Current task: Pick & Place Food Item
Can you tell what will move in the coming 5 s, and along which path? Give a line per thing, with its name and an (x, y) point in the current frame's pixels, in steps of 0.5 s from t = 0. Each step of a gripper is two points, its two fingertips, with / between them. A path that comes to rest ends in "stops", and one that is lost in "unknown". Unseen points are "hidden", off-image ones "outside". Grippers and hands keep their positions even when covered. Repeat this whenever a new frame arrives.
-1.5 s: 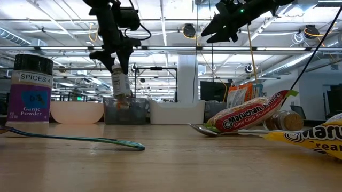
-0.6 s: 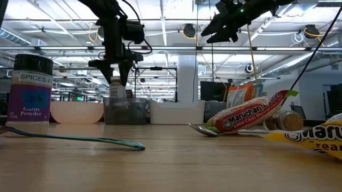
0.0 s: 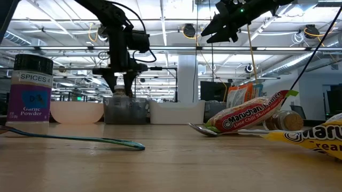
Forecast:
robot's left gripper: (117, 95)/(128, 94) (115, 97)/(126, 97) (112, 100)/(123, 100) (108, 101)/(126, 101) (112, 87)/(130, 83) (113, 48)/(123, 35) (102, 31)/(103, 11) (133, 30)/(136, 20) (174, 19)/(175, 2) (177, 37)/(178, 19) (151, 48)/(149, 33)
robot's right gripper: (201, 35)/(207, 42) (201, 35)/(207, 42) (201, 35)/(207, 42) (201, 35)/(207, 42) (201, 34)/(206, 42) (202, 36)/(207, 45) (197, 19)/(197, 37) (201, 2)/(198, 23) outside (219, 37)/(227, 53) (256, 66)/(269, 83)

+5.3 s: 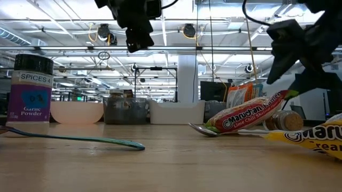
red Maruchan ramen packet: (248, 114) (248, 114) (247, 113) (243, 111) (226, 77) (220, 55) (215, 58) (226, 70) (224, 85) (227, 84) (227, 94)
robot's left gripper: (151, 44)/(150, 32) (156, 43)/(154, 29) (157, 46)/(156, 36) (161, 44)/(160, 33) (161, 43)/(161, 32) (161, 42)/(161, 33) (161, 41)/(160, 32) (161, 40)/(160, 31) (167, 36)/(166, 26) (167, 36)/(167, 27) (167, 38)/(167, 29)
robot's right gripper: (268, 84)/(283, 99) (257, 93)/(269, 109) (257, 93)/(264, 103) (261, 98)/(261, 98) (227, 51)/(227, 51) (213, 24)/(213, 24) (217, 38)/(217, 38) (224, 47)/(224, 47) (222, 64)/(222, 64) (225, 62)/(225, 62) (226, 74)/(226, 74)

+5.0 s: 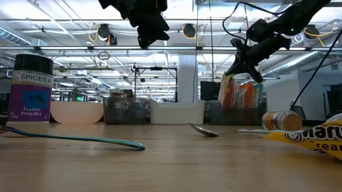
red Maruchan ramen packet: (227, 94) (228, 99) (230, 102) stops
robot's left gripper: (167, 38)/(167, 29) (167, 38)/(167, 29) (167, 38)/(167, 29) (167, 38)/(167, 29) (167, 38)/(167, 29) (162, 33)/(161, 23) (155, 3)/outside outside outside outside outside
robot's right gripper: (226, 74)/(226, 74) (228, 81)/(228, 81) (231, 87)/(231, 87) (232, 87)/(232, 87) (230, 85)/(231, 86) (230, 62)/(233, 66) (208, 12)/(208, 18) (185, 1)/(185, 8) outside/(206, 2) (256, 55)/(252, 63) (231, 34)/(228, 41)

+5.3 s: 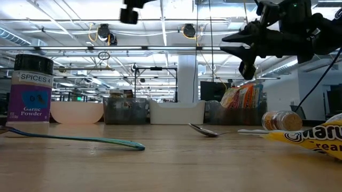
iridescent metal spoon: (65, 138) (65, 138) (65, 138) (65, 138) (65, 138) (65, 138) (65, 138) (65, 138) (65, 134) (65, 129) hidden
robot's left gripper: outside outside outside outside (68, 29)/(51, 7) (62, 67)/(43, 55) (39, 128)/(15, 126) (51, 134)/(31, 135) (39, 147)/(18, 150) (49, 114)/(48, 113) (136, 5)/(136, 3)
robot's right gripper: (221, 41)/(220, 48) (224, 2)/(221, 10) outside outside/(215, 6) outside/(218, 23) (222, 9)/(217, 33) (222, 19)/(218, 41) (223, 20)/(218, 42) (223, 20)/(218, 42) (223, 18)/(218, 41) outside/(223, 3)

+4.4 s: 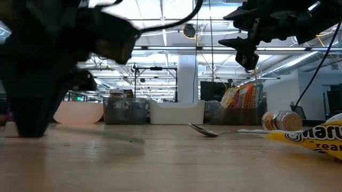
robot's left gripper: (31, 136)/(29, 136) (135, 19)/(135, 17) outside outside outside outside outside outside outside outside outside
robot's right gripper: (223, 20)/(218, 42) outside/(222, 12) outside outside outside outside outside outside outside outside outside

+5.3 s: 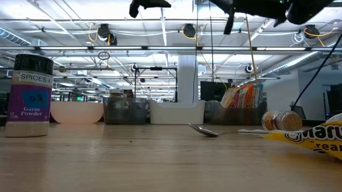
iridescent metal spoon: hidden (194, 3) (194, 5) (194, 8) (195, 11) (196, 9) (196, 8) (198, 6) (198, 6) hidden hidden
robot's left gripper: (171, 4)/outside outside outside (173, 3)/outside (177, 12)/(182, 5) (175, 13)/(178, 9) (176, 10)/(177, 9) (179, 4)/(181, 1) (180, 7)/outside (180, 15)/(185, 8) (184, 10)/(188, 1)
robot's right gripper: outside (211, 8)/(211, 8) (210, 7)/(210, 7) (210, 8)/(210, 8) (209, 9)/(209, 9) (210, 8)/(210, 8) (210, 6)/(210, 6) (210, 4)/(210, 4) (211, 4)/(211, 4) (213, 2)/(213, 2) (210, 13)/(210, 13)

